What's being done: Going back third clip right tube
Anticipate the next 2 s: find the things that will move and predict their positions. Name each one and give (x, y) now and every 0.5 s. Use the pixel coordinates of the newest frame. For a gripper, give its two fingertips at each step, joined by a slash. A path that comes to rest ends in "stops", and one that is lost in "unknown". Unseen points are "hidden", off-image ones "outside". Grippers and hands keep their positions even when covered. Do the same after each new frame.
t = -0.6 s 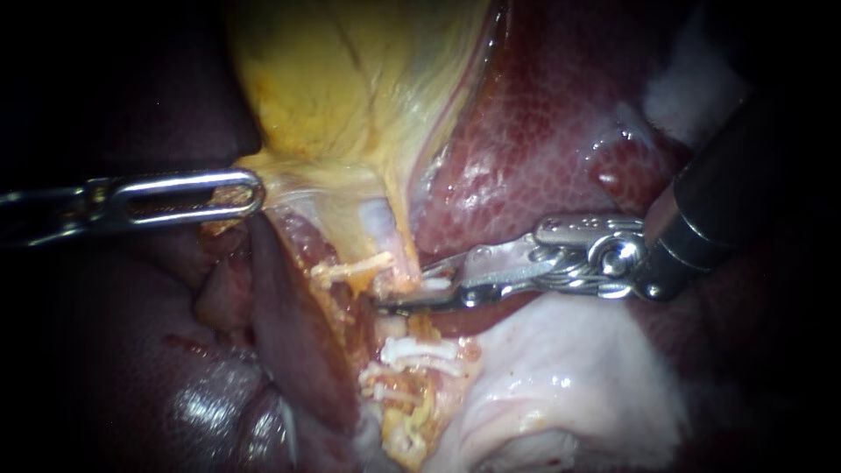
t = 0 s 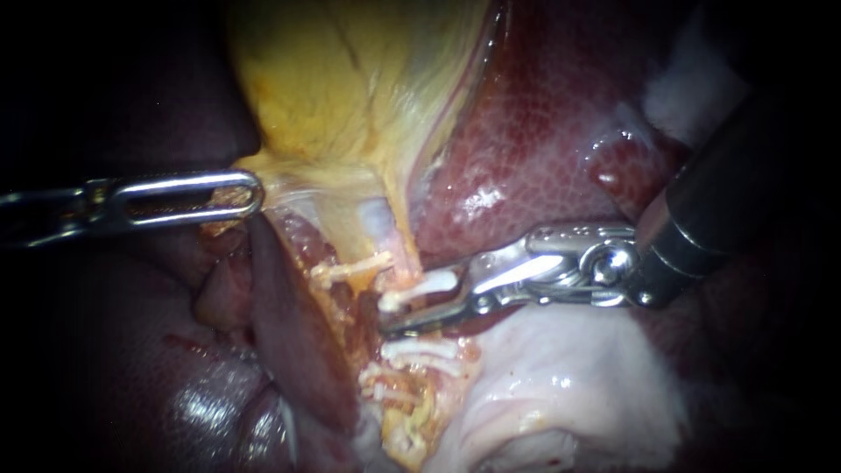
white surgical clip: (418, 289) (415, 288) (418, 288) (432, 291) (445, 294)
yellow gallbladder with ducts: (364, 105) (364, 106) (367, 107) (386, 112) (406, 116)
left gripper: (263, 191)/(260, 197) (263, 194)/(260, 200) (279, 205)/(276, 212) (336, 226)/(333, 234) (385, 236)/(381, 244)
right gripper: (386, 293)/(382, 330) (452, 261)/(451, 319) (499, 234)/(500, 310) (509, 225)/(513, 308) (507, 229)/(513, 311)

